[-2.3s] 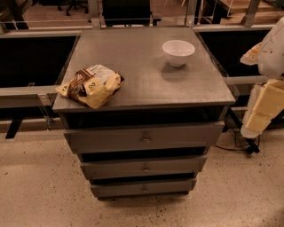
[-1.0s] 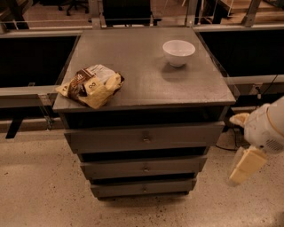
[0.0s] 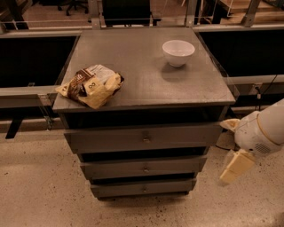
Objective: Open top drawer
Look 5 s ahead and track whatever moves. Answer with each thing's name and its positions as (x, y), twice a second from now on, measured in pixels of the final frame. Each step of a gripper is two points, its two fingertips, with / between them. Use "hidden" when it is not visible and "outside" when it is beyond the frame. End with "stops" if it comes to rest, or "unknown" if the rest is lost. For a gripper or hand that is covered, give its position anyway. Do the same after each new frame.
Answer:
robot gripper with yellow fingers: (221, 124)/(221, 183) (213, 117)/(212, 177) (205, 111)/(202, 171) (196, 107)/(194, 167) (187, 108)/(191, 167) (182, 114)/(191, 172) (180, 122)/(195, 178) (181, 118)/(198, 170) (185, 113)/(200, 162) (187, 119)/(195, 156) (187, 121)/(191, 149)

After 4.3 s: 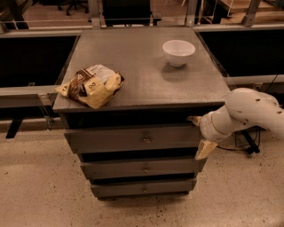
grey wooden drawer: (144, 133) (144, 134) (144, 137) (145, 139) (145, 141) (145, 141) (145, 141) (145, 143) (146, 149) stops
robot gripper with yellow fingers: (187, 119)/(197, 159) (187, 120)/(192, 152) (187, 124)/(191, 149) (187, 126)/(193, 153) (186, 122)/(199, 163) (186, 122)/(203, 170) (188, 130)/(203, 169) (191, 137)/(202, 165) (195, 150)/(200, 164) (197, 155)/(201, 168) (194, 148)/(203, 167)

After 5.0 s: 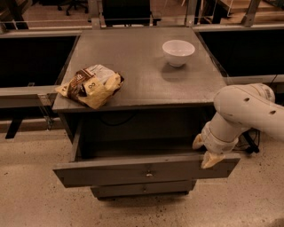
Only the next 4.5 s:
grey wooden drawer: (146, 151) (146, 151) (146, 151) (146, 151) (146, 151) (147, 154) (147, 157) (148, 159) (148, 161) (148, 163)
robot gripper with yellow fingers: (194, 148)/(203, 167) (190, 136)/(214, 179) (190, 129)/(219, 181) (191, 129)/(221, 180) (189, 133)/(222, 184) (193, 147)/(216, 183) (197, 160)/(211, 181) (199, 164)/(211, 181) (198, 149)/(224, 184) (197, 133)/(236, 186)

